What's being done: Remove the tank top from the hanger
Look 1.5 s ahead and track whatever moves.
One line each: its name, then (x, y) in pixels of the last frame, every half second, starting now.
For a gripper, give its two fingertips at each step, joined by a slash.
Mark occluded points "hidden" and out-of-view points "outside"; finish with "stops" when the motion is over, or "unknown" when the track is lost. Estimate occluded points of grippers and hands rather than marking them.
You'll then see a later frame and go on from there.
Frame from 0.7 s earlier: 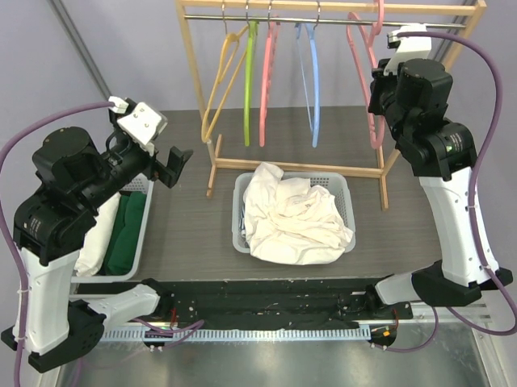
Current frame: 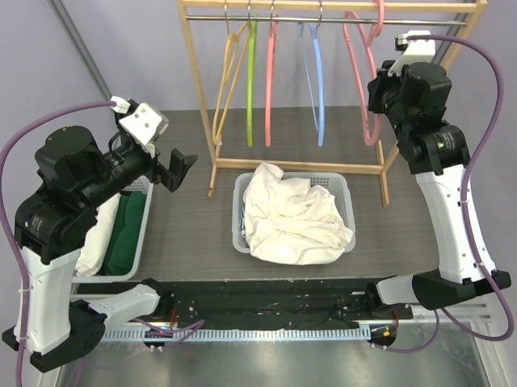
robot's left gripper: (165, 126)/(197, 155) (169, 147)/(200, 172) (174, 176)/(203, 196) (163, 180)/(195, 194)
robot's right gripper: (374, 86)/(376, 86) (353, 123)/(386, 125) (349, 168)/(378, 171) (344, 178)/(371, 183)

